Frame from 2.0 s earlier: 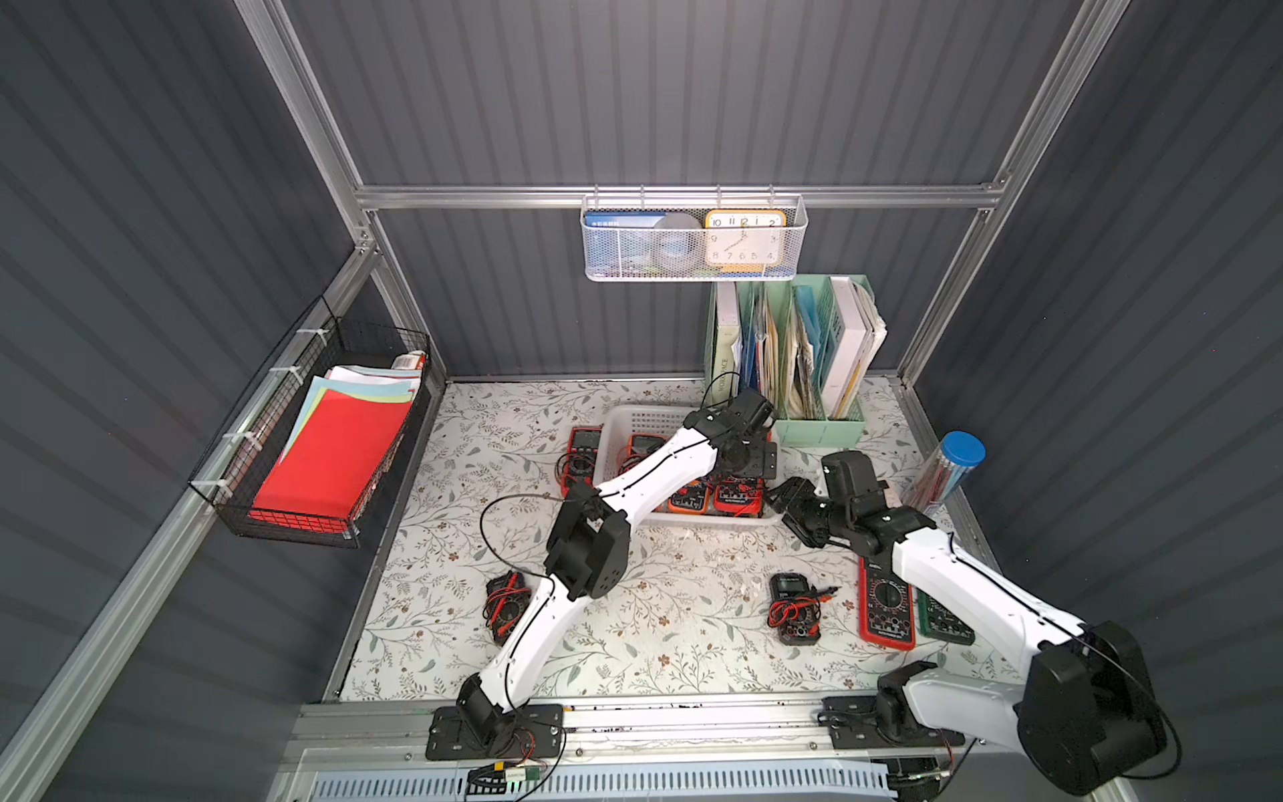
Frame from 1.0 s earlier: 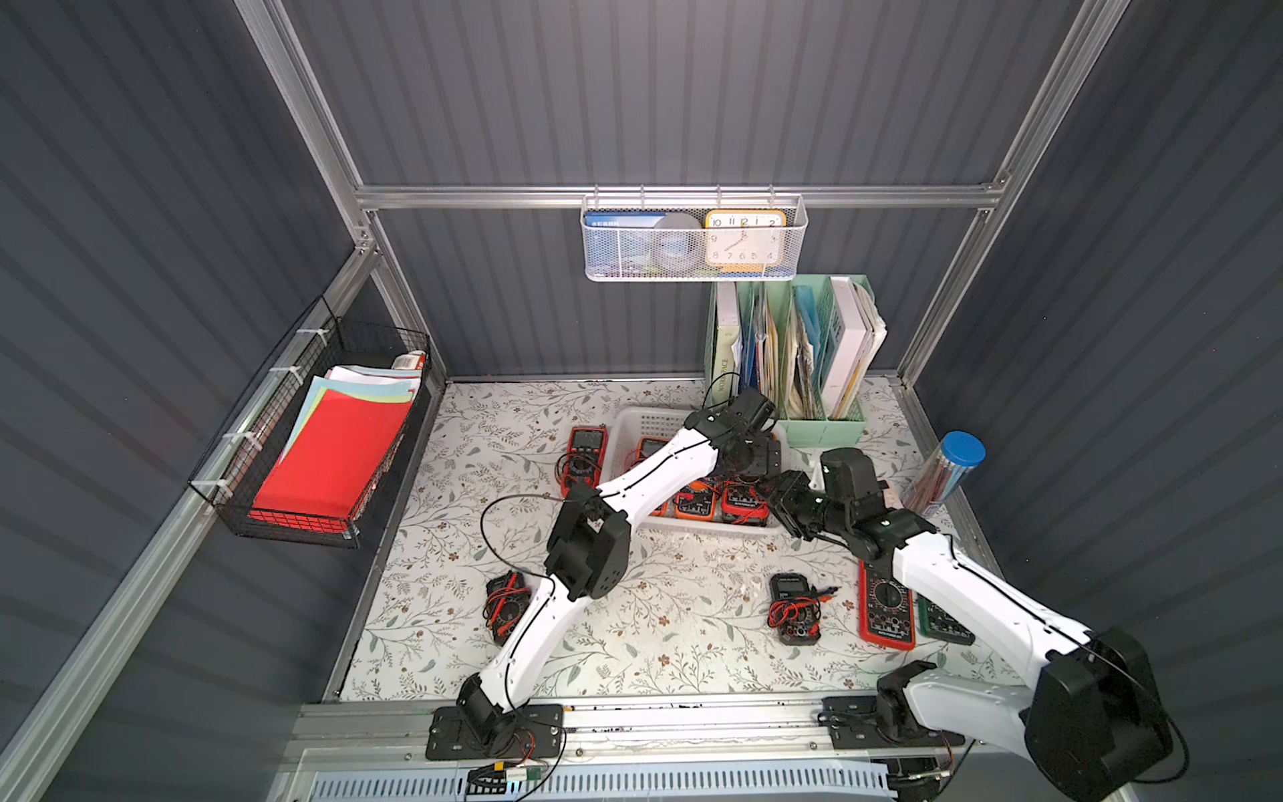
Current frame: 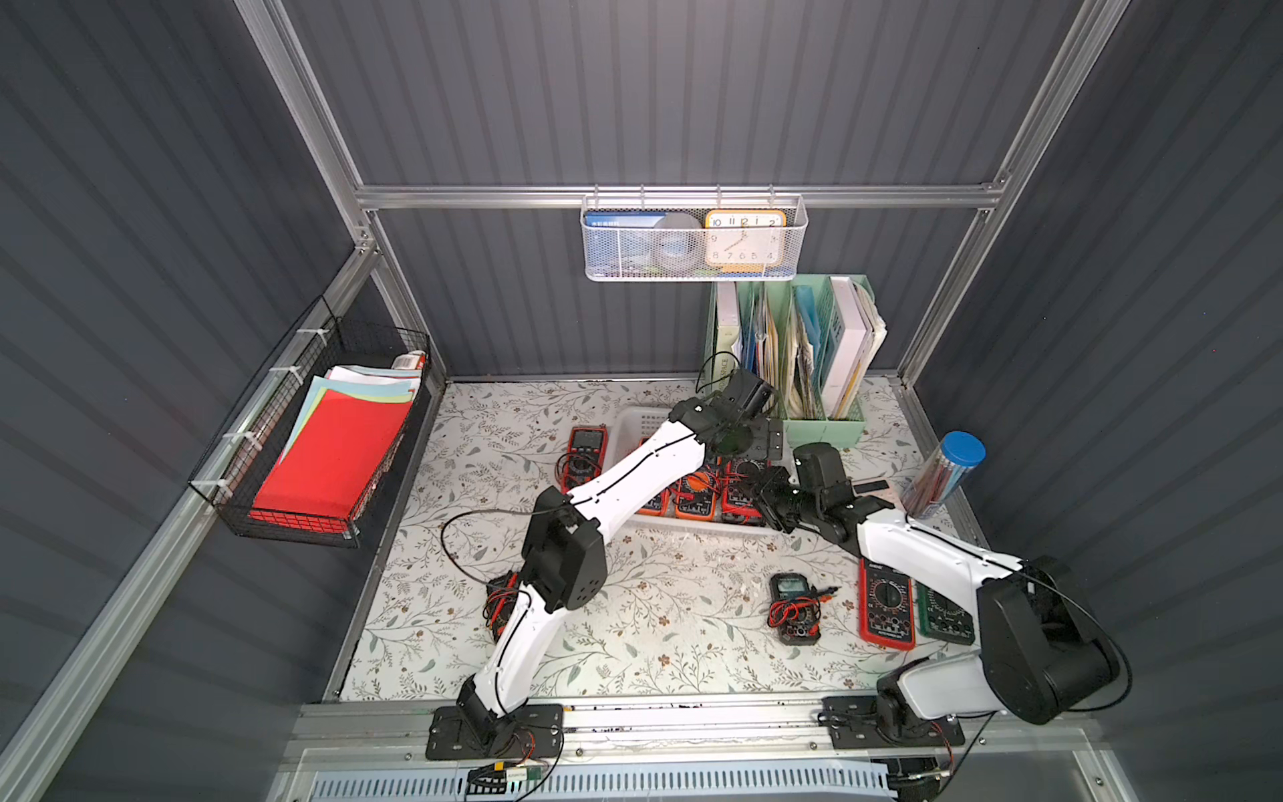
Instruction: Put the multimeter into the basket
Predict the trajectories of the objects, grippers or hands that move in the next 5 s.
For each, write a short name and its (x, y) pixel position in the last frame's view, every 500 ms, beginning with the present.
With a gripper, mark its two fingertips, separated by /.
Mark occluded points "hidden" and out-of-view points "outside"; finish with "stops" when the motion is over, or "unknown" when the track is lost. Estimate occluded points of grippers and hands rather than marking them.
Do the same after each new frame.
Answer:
large red multimeter: (886, 593) (886, 593) (886, 593) (886, 593) (886, 593) (844, 571) (836, 567) (836, 567) (837, 565) (838, 562) (817, 513)
robot's left gripper: (729, 440)/(777, 442) (654, 422)/(706, 431) (628, 463)/(681, 473) (673, 486)/(721, 497) (685, 490)/(733, 502) (688, 487)/(735, 498) (688, 485)/(735, 497) (686, 486)/(734, 497) (684, 487)/(732, 498) (680, 485)/(728, 495) (661, 490)/(710, 495)
robot's right gripper: (743, 483)/(755, 500) (742, 450)/(764, 476) (808, 455)/(843, 487) (856, 549)/(904, 585) (845, 568)/(889, 605) (799, 549)/(841, 581) (819, 539)/(867, 569) (814, 558)/(864, 579) (810, 561)/(858, 580) (812, 558)/(858, 579) (813, 510)/(858, 535)

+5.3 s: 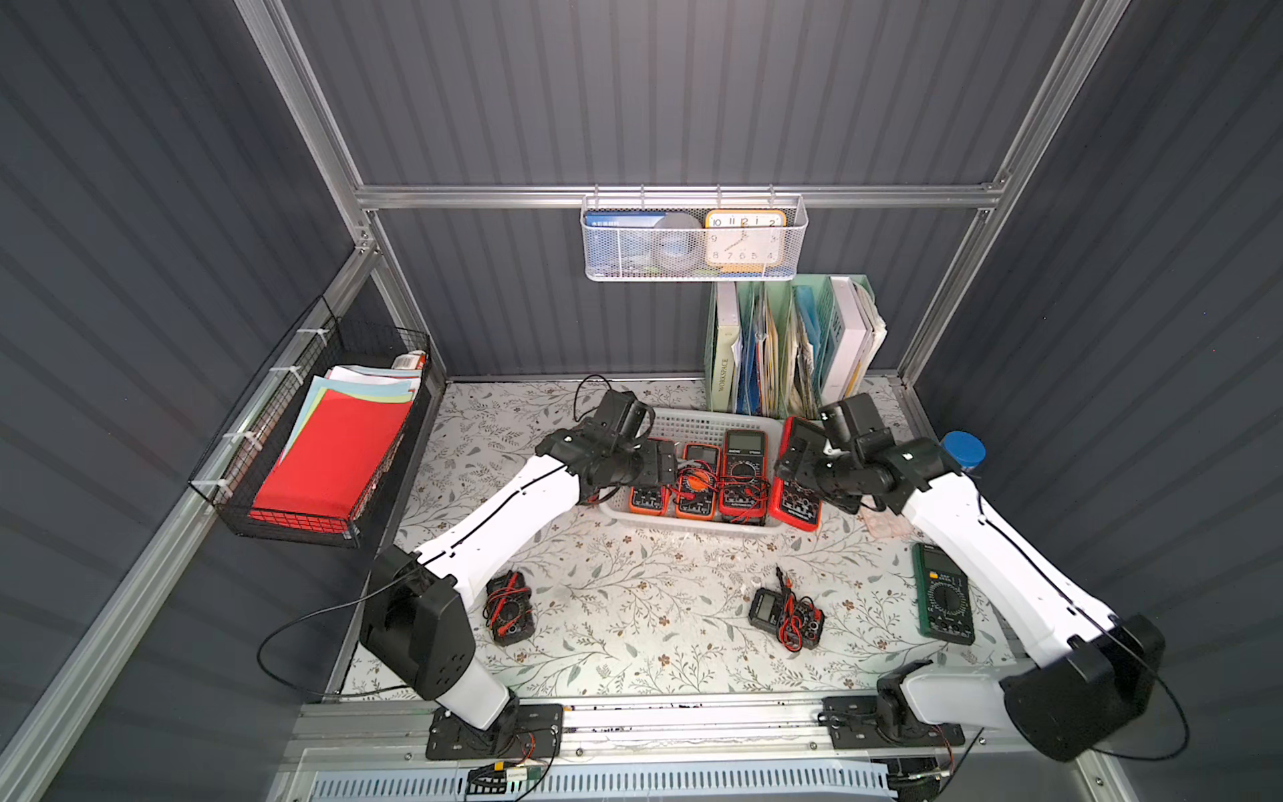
large red multimeter: (800, 473) (727, 450) (702, 453) (699, 463) stops
robot's left gripper: (627, 468)/(675, 465) (606, 447)/(652, 437) (604, 452)/(651, 442) (604, 452)/(651, 442) (603, 450)/(650, 440) (586, 449)/(635, 438) (548, 465)/(594, 455) (556, 482)/(599, 475) (556, 484)/(599, 477) (544, 482)/(587, 475) (552, 486)/(588, 479)
robot's right gripper: (777, 467)/(821, 487) (697, 445)/(739, 457) (681, 450)/(722, 460) (676, 467)/(717, 475) (676, 465)/(721, 475) (676, 446)/(721, 458) (689, 452)/(734, 466) (696, 468)/(741, 482) stops

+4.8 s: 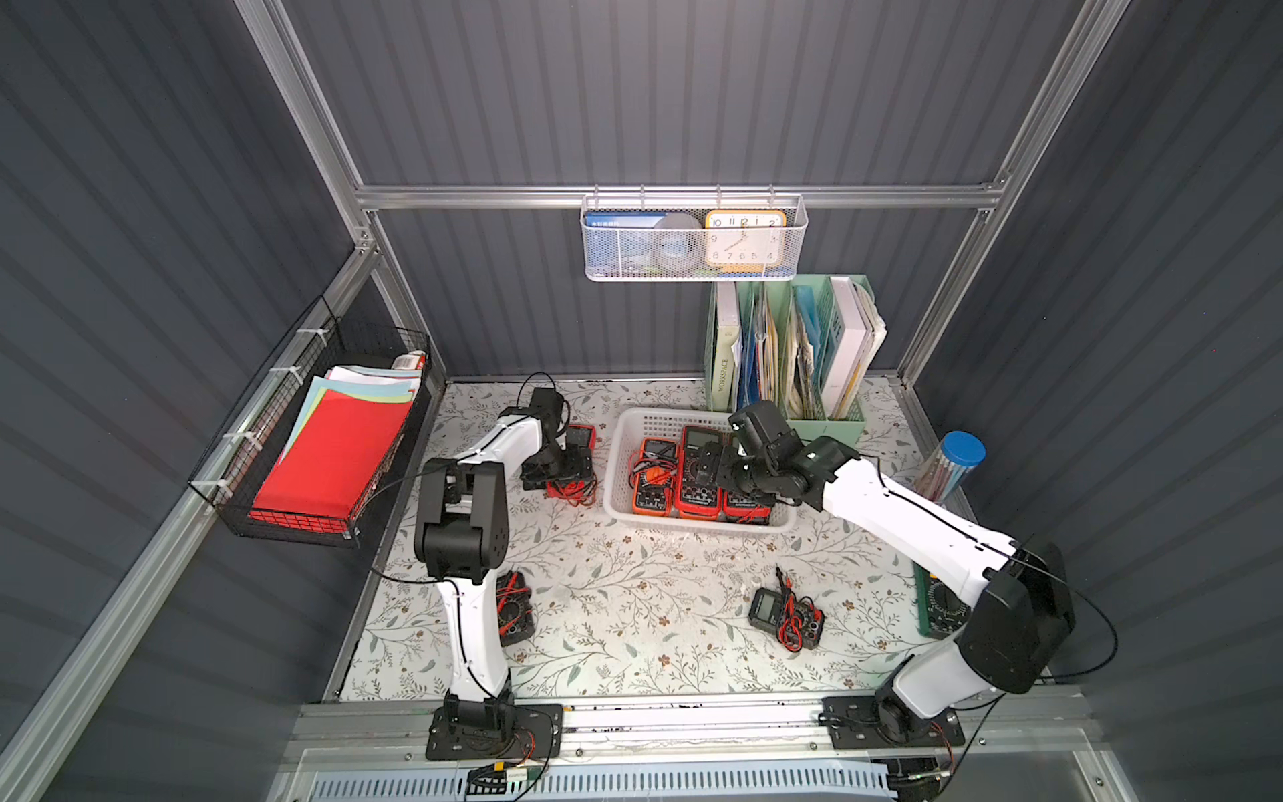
red multimeter with leads: (571, 461) (586, 442) (601, 423) (625, 426) (654, 451) (654, 460) stops
robot's left gripper: (548, 486)/(589, 479) (551, 485)/(586, 478) (559, 444)/(597, 440) (604, 436)/(644, 435) (628, 462)/(667, 463) (630, 471)/(676, 473) (630, 449)/(678, 452) (617, 445)/(667, 451) (639, 443)/(688, 447) stops
robot's right gripper: (694, 469)/(739, 483) (693, 469)/(736, 483) (689, 466)/(732, 480) (707, 462)/(750, 478) (735, 461)/(777, 481) (741, 460)/(784, 481) (747, 461)/(790, 482) (775, 464)/(819, 489) (921, 514)/(957, 562) (961, 548)/(981, 600) (944, 553)/(960, 605)

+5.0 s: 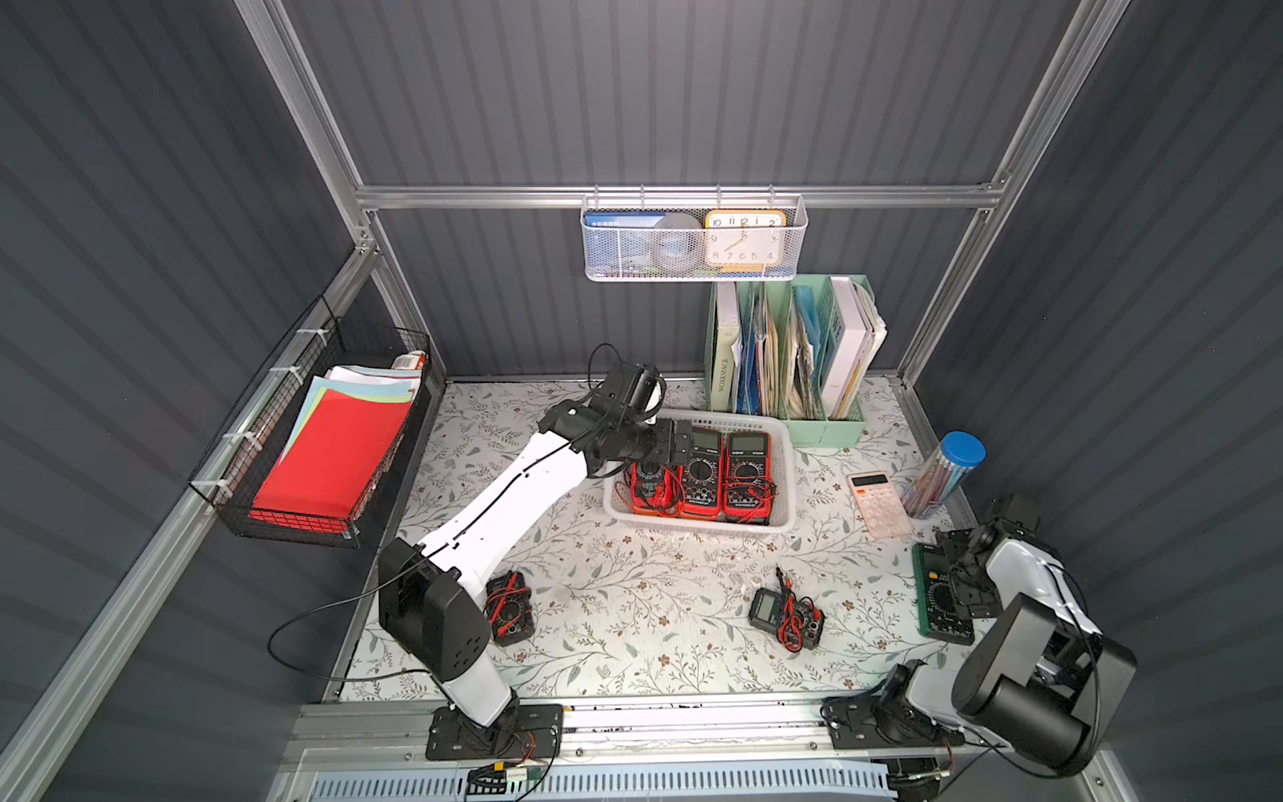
green multimeter: (942, 593) (890, 583) (859, 576) (853, 575) (847, 575) (833, 575) (830, 574) (830, 572) (830, 571) (815, 570) (811, 571)
robot's right gripper: (945, 553)/(962, 605) (886, 543)/(907, 593) (847, 514)/(879, 559) (885, 549)/(916, 594) (850, 549)/(872, 595) (825, 557)/(866, 593) (822, 564)/(868, 591) (813, 556)/(857, 585) (815, 559)/(861, 586) (797, 561)/(842, 584) (791, 568)/(838, 585)

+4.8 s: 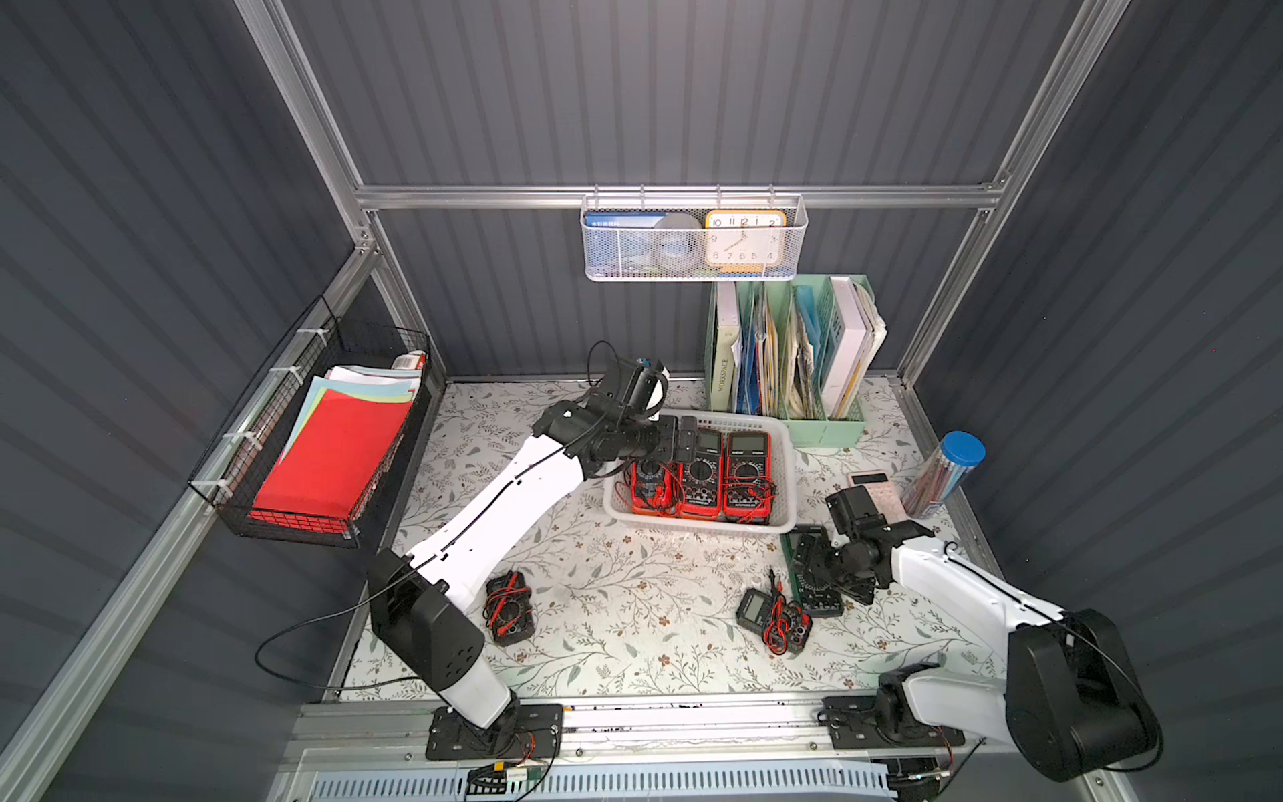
green multimeter: (812, 571) (808, 569) (820, 550) (833, 531) (828, 489) (760, 465) (754, 469) stops
robot's left gripper: (649, 436)/(699, 440) (649, 437)/(699, 441) (648, 453)/(697, 457) (662, 479)/(709, 483) (669, 474)/(716, 476) (667, 462)/(716, 462) (666, 463)/(714, 463) (664, 461)/(712, 461) (652, 467)/(702, 467) (646, 482)/(695, 482) (646, 482)/(696, 482)
robot's right gripper: (792, 566)/(838, 585) (787, 572)/(835, 584) (797, 568)/(843, 581) (818, 535)/(864, 552) (806, 483)/(850, 500) (748, 461)/(789, 474) (732, 464)/(778, 477) (741, 452)/(788, 465) (778, 555)/(825, 571) (747, 576)/(789, 592) (725, 612)/(773, 612)

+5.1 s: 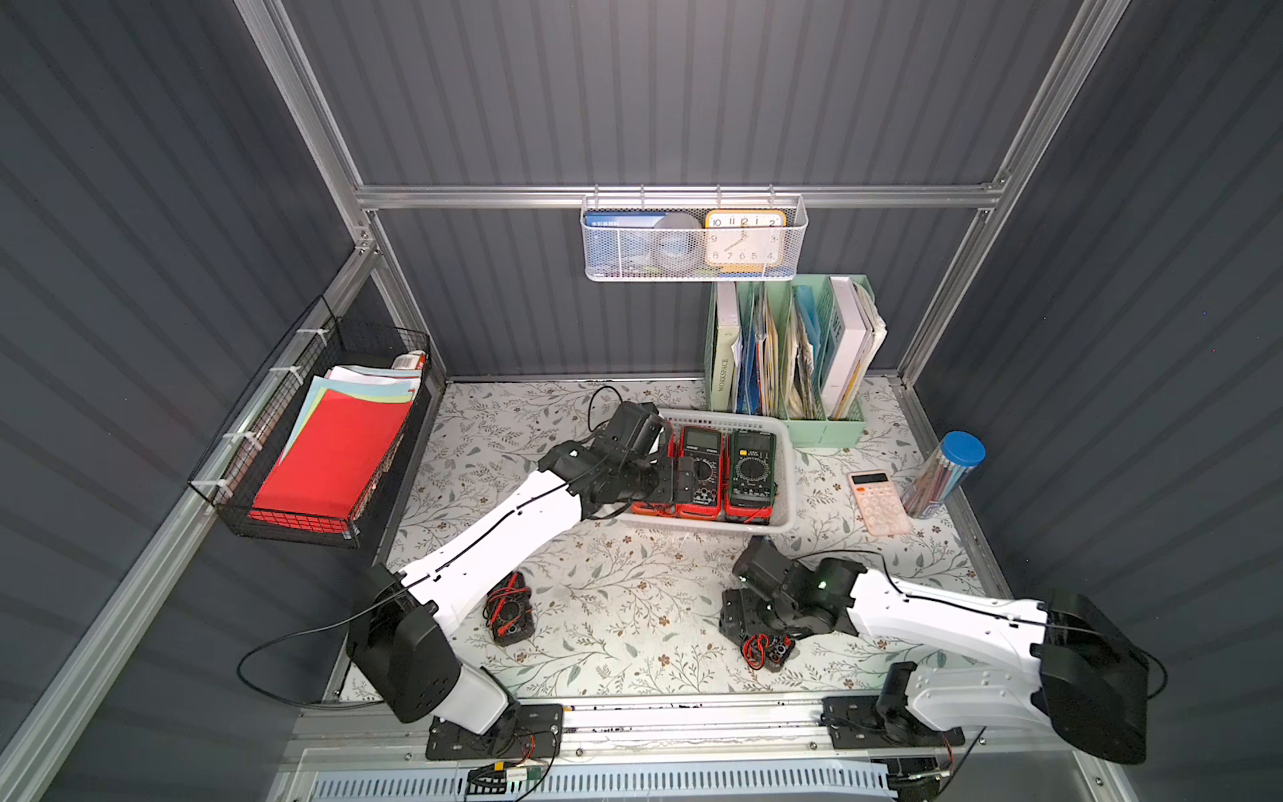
small black multimeter with leads: (758, 636) (761, 644) (754, 609) (742, 545) (705, 459) stops
small black multimeter with leads: (509, 608) (509, 608) (509, 608) (509, 608) (509, 608) (509, 608) (509, 608) (509, 608) (512, 606) (526, 595) (531, 591)
robot's left gripper: (646, 482)/(696, 482) (648, 480)/(697, 481) (644, 495)/(693, 496) (637, 496)/(686, 492) (601, 480)/(650, 468) (599, 484)/(648, 473) (553, 517)/(604, 501) (483, 595)/(529, 559) (490, 620)/(528, 578) (517, 604)/(549, 563) (518, 606)/(558, 571)
robot's right gripper: (724, 618)/(772, 614) (730, 630)/(771, 619) (735, 613)/(770, 604) (716, 518)/(750, 521) (692, 440)/(722, 448) (678, 436)/(719, 444) (685, 412)/(726, 422) (663, 498)/(703, 499) (672, 509)/(711, 510) stops

